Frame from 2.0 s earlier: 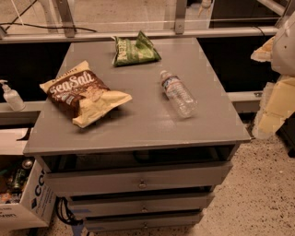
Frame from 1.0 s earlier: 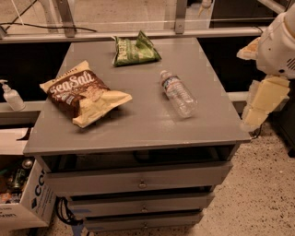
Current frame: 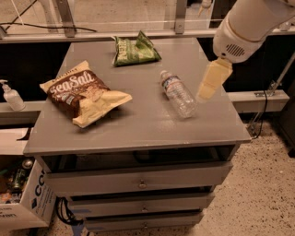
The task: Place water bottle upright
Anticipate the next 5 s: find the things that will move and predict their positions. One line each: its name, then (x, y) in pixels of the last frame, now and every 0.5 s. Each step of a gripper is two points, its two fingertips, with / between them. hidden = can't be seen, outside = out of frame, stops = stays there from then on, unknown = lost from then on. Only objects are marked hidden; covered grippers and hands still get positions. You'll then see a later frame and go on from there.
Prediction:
robot gripper with yellow fingers: (201, 100)/(217, 48) (186, 93)/(207, 46) (177, 89)/(202, 44) (170, 85)/(198, 43) (164, 81)/(194, 41) (153, 80)/(192, 43) (148, 84)/(195, 48) (146, 88)/(193, 56) (145, 89)/(192, 61) (145, 90)/(191, 64) (150, 92)/(189, 71)

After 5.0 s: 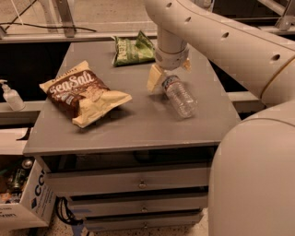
clear plastic water bottle: (179, 94) (180, 94) (181, 93) (181, 90) (177, 82) (173, 71) (172, 61) (173, 58) (172, 58) (171, 57) (168, 55)
robot gripper with yellow fingers: (150, 92)/(189, 71) (161, 92)/(182, 79) (163, 90)/(182, 78) (162, 84)/(179, 73) (157, 72)/(172, 63) (154, 59)/(167, 50) (155, 49)/(165, 39) (158, 46)/(167, 35) (157, 46)/(166, 35) (156, 45)/(167, 35) (157, 42)/(168, 33)

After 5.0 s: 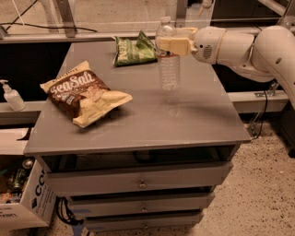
clear plastic water bottle: (168, 55) (168, 54) (168, 57) (166, 63) (164, 67) (163, 70) (163, 69) (165, 68) stops
robot gripper with yellow fingers: (157, 42)/(168, 33) (159, 42)/(170, 32) (159, 48)/(169, 35) (158, 54)/(167, 40) (156, 60)/(166, 46) (155, 63)/(166, 49) (155, 61)/(166, 47) (158, 74)/(172, 46) (167, 80)/(183, 45) (181, 83)/(196, 44) (194, 85)/(210, 44)

